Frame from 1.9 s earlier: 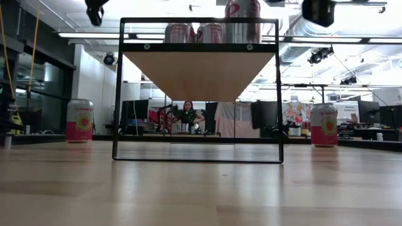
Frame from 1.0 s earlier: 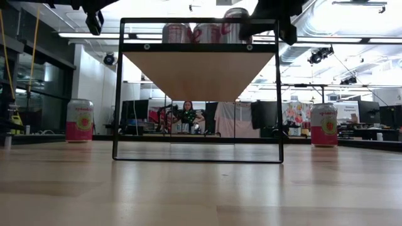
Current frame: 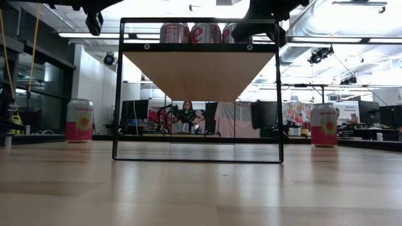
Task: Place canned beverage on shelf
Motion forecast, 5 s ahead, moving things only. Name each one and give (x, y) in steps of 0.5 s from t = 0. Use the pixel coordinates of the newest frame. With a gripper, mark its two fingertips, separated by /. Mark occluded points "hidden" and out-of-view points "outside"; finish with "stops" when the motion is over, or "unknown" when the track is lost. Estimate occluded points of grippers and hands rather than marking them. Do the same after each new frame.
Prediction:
silver Diet Coke can: (205, 42) (200, 42) (197, 41) (198, 41) (201, 41) stops
silver Diet Coke can: (175, 42) (168, 42) (165, 41) (166, 41) (169, 41) stops
robot's left gripper: outside outside outside (122, 29)/(122, 29) (144, 57)/(144, 57) (153, 58)/(153, 58) (140, 16)/(140, 16) (117, 53)/(119, 52) (83, 75)/(99, 77) (76, 92)/(95, 97) (73, 94)/(93, 101)
robot's right gripper: (232, 39)/(232, 39) outside outside outside outside outside outside outside (233, 24)/(233, 24) stops

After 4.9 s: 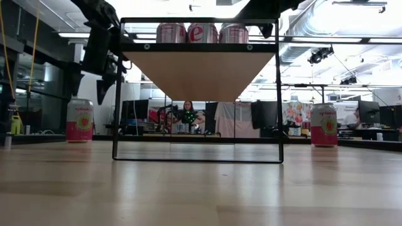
pink and white Spindrift can: (80, 121) (79, 120) (79, 120) (80, 120) (83, 117) (91, 102) (99, 87) (119, 39) (133, 1) hidden hidden
robot's left gripper: (74, 93)/(94, 99) (72, 99)/(93, 106) (75, 94)/(98, 98) (67, 92)/(90, 97) (68, 108)/(93, 111) (71, 116)/(91, 117) (82, 101)/(98, 101) (107, 35)/(117, 27) outside outside outside
robot's right gripper: (231, 26)/(231, 26) (229, 23)/(229, 23) (227, 18)/(227, 18) (226, 15)/(226, 15) (226, 15)/(226, 15) (226, 14)/(226, 14) (225, 11)/(225, 11) outside outside outside outside

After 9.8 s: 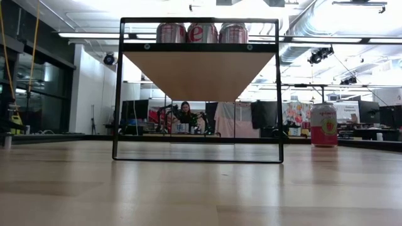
pink and white Spindrift can: hidden hidden hidden (170, 12) (170, 18) stops
robot's left gripper: outside outside outside (184, 12)/outside (186, 18)/(188, 6) (185, 20)/(187, 8) (185, 24)/(187, 15) (184, 18)/(186, 8) (181, 18)/(185, 9) (183, 16)/(185, 5) (183, 15)/(185, 4)

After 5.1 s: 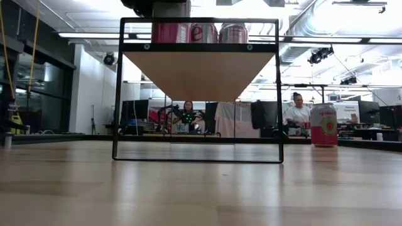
robot's left gripper: (184, 14)/(186, 3) outside outside outside outside (135, 10)/(135, 10) (143, 33)/(143, 33) (144, 40)/(144, 40) (144, 41)/(144, 41) (142, 36)/(142, 36) (140, 30)/(140, 30)
robot's right gripper: outside outside outside outside outside (190, 22)/(190, 22) (182, 14)/(182, 14) (180, 15)/(180, 15) (180, 19)/(180, 19) (181, 20)/(181, 20) (217, 10)/(217, 10)

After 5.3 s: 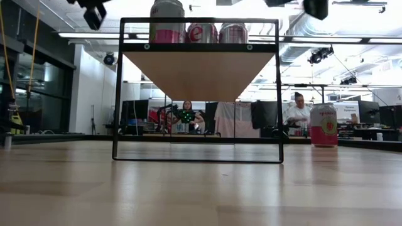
pink and white Spindrift can: (324, 125) (324, 125) (324, 125) (324, 125) (324, 125) (324, 125) (324, 125) (324, 125) (325, 125) (311, 89) (273, 16)
robot's left gripper: outside outside outside outside outside (132, 2)/(132, 2) (134, 8)/(134, 8) (134, 9)/(134, 9) (134, 9)/(134, 9) (134, 1)/(134, 1) outside
robot's right gripper: (263, 7)/(263, 7) (273, 15)/(273, 15) (272, 20)/(272, 20) (273, 25)/(273, 25) (277, 35)/(277, 35) (297, 56)/(308, 58) (310, 92)/(339, 95) (307, 115)/(336, 115) (311, 127)/(339, 125) (311, 107)/(328, 105) outside/(281, 13)

